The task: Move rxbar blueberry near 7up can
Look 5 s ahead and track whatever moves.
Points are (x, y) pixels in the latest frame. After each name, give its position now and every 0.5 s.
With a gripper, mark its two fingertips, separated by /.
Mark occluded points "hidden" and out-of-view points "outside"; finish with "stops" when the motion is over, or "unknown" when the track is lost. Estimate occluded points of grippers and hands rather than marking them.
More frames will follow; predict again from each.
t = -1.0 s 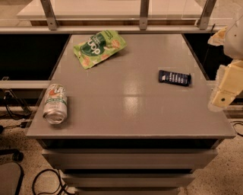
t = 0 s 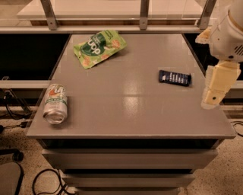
dark blue rxbar blueberry bar: (175, 78) (175, 78) (175, 78) (175, 78) (175, 78) (175, 78) (175, 78) (175, 78) (175, 78) (177, 82) (181, 88)
robot gripper: (207, 107)/(196, 41) (194, 101)/(179, 42) (184, 96)/(171, 45) (182, 91)/(173, 46) (183, 92)/(175, 49) (183, 94)/(175, 55) (182, 99)/(175, 61) (182, 101)/(175, 65) (182, 103)/(175, 69) (181, 99)/(176, 74) (180, 94)/(177, 81)

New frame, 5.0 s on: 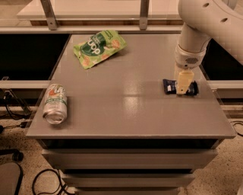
dark blue rxbar blueberry bar: (181, 88) (176, 88) (165, 87) (159, 92) (152, 92) (132, 90) (110, 90) (96, 93) (86, 95) (79, 95) (75, 99)
silver and green 7up can: (55, 104) (55, 104) (55, 104) (55, 104) (55, 104) (55, 104) (55, 104) (55, 104) (55, 104) (52, 105) (46, 106)
robot gripper: (180, 94)/(177, 81) (176, 94)/(173, 81) (165, 93)/(161, 81) (160, 96)/(154, 85) (153, 96)/(147, 85) (134, 94)/(126, 84) (114, 94)/(104, 85) (101, 96)/(88, 88) (91, 98)/(78, 90) (84, 98)/(71, 91) (91, 97)/(56, 86)

